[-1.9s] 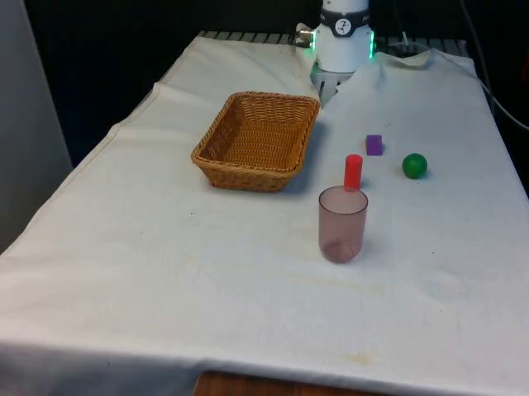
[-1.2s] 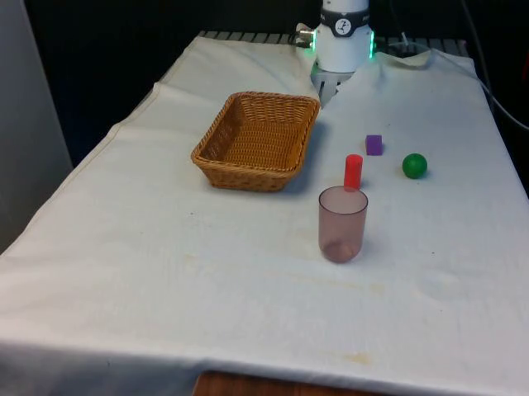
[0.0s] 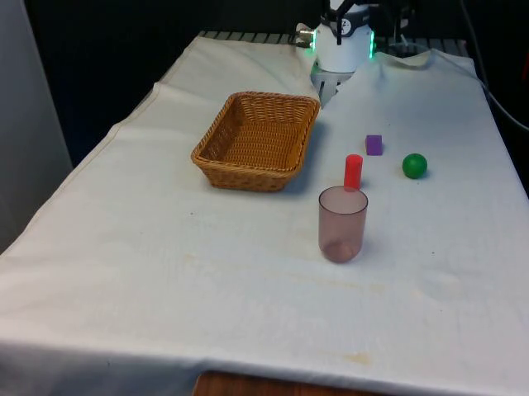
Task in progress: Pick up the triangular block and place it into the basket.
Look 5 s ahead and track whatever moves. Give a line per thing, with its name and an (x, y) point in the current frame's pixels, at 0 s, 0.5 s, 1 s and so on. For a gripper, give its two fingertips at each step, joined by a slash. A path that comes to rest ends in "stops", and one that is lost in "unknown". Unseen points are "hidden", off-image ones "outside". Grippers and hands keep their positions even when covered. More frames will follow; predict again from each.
purple triangular block: (374, 145) (374, 145) (374, 145) (374, 145) (374, 145) (374, 145) (374, 145) (374, 145) (374, 142) (375, 138) (376, 131)
black two-finger gripper: (339, 44)/(396, 45) (348, 62)/(403, 64) (354, 85)/(407, 87) (358, 102)/(409, 105) (361, 116)/(412, 119) (361, 125)/(411, 127) (354, 128)/(404, 129) (352, 132)/(401, 134) (356, 133)/(396, 135) (361, 133)/(390, 134) (366, 128)/(386, 129)

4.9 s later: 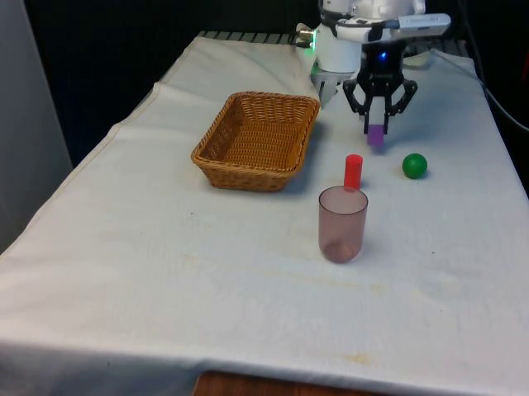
purple triangular block: (375, 135) (379, 112) (376, 92) (367, 77) (340, 83) (307, 100) (274, 117) (255, 136) (244, 136) (239, 141) (238, 143)
black two-finger gripper: (365, 133)/(385, 134) (369, 111)/(389, 112) (366, 92)/(386, 92) (357, 77)/(378, 77) (329, 82)/(351, 82) (297, 99)/(318, 99) (264, 115)/(284, 117) (246, 133)/(266, 136) (235, 134)/(278, 139) (235, 135)/(283, 139) (237, 126)/(286, 130)

